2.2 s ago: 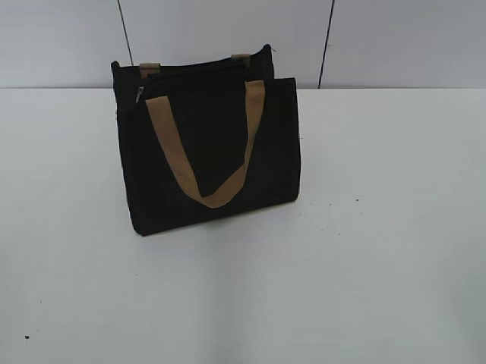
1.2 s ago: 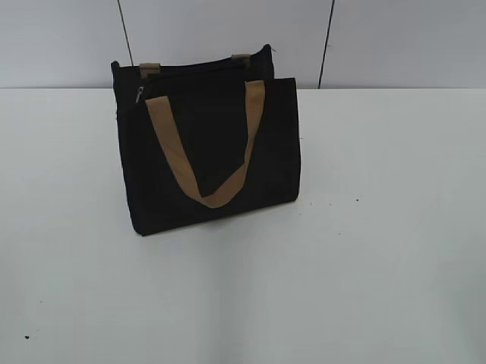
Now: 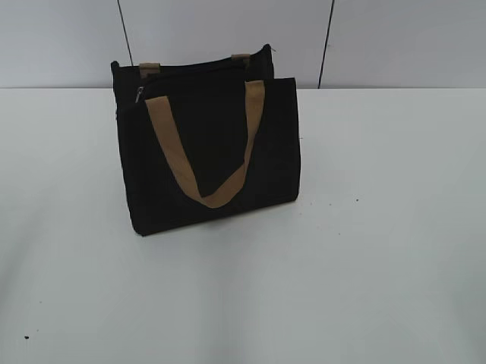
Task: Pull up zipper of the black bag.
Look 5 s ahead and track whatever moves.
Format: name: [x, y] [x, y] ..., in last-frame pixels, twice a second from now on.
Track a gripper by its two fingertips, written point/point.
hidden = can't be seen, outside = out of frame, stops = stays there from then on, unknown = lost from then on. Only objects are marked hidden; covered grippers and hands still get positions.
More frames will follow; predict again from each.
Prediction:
robot's left gripper: outside outside outside outside [2, 81]/[32, 85] [75, 91]/[89, 98] [86, 122]/[99, 134] [122, 137]/[134, 153] [139, 151]/[149, 163] [143, 152]/[143, 153] [130, 114]/[131, 116]

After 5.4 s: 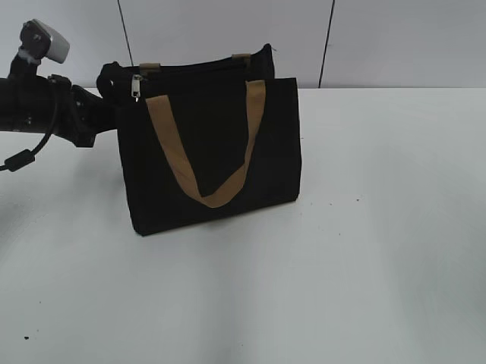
robot's left gripper: [129, 116]/[131, 118] [126, 99]/[127, 101] [124, 103]/[125, 105] [124, 103]/[125, 105] [124, 103]/[125, 105] [124, 103]/[125, 105] [124, 103]/[125, 105] [124, 105]/[125, 106] [121, 107]/[122, 109] [107, 78]/[109, 79] [69, 60]/[70, 61]
robot's right gripper: outside [318, 12]/[347, 1] [161, 15]/[198, 9] [107, 57]/[138, 51] [114, 87]/[142, 80] [122, 92]/[149, 85] [127, 93]/[144, 88] [136, 90]/[136, 90] [133, 69]/[134, 69] [123, 76]/[147, 69] [123, 93]/[147, 86]

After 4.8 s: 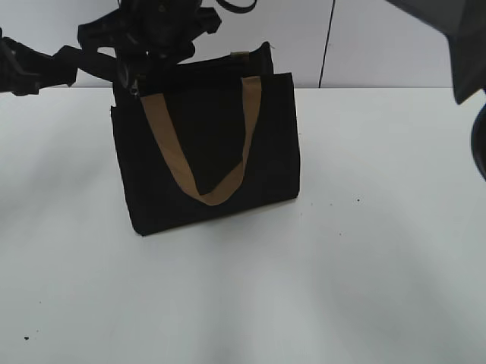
robot's left gripper: [73, 69]/[75, 70] [75, 58]/[77, 59] [76, 58]/[78, 59] [74, 67]/[76, 68] [72, 71]/[73, 72] [69, 90]/[71, 91] [65, 80]/[68, 82] [64, 74]/[66, 76] [67, 54]/[69, 55] [71, 46]/[73, 47] [58, 58]/[61, 60]
robot's right gripper: [124, 84]/[148, 78] [118, 88]/[143, 82] [123, 99]/[145, 93] [143, 80]/[143, 80] [157, 55]/[158, 54] [177, 11]/[212, 3] [163, 29]/[196, 21] [118, 75]/[151, 63] [121, 95]/[155, 84] [132, 97]/[156, 91] [145, 86]/[147, 86]

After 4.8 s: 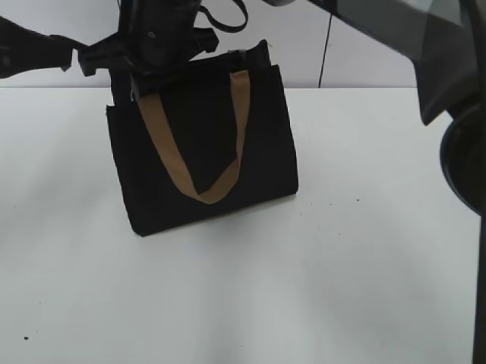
silver zipper pull: [135, 86] [149, 72] [198, 51] [253, 45] [253, 57] [249, 71] stops
robot's left gripper: [69, 49]/[71, 51] [58, 64]/[60, 66] [58, 72]/[60, 74] [55, 78]/[57, 79] [52, 76]/[57, 80] [31, 61]/[57, 71] outside outside outside outside outside
robot's right gripper: [142, 95]/[146, 94] [150, 53]/[150, 53] [215, 41]/[215, 41] [273, 30]/[273, 30] [262, 30]/[282, 26] outside outside outside outside outside outside

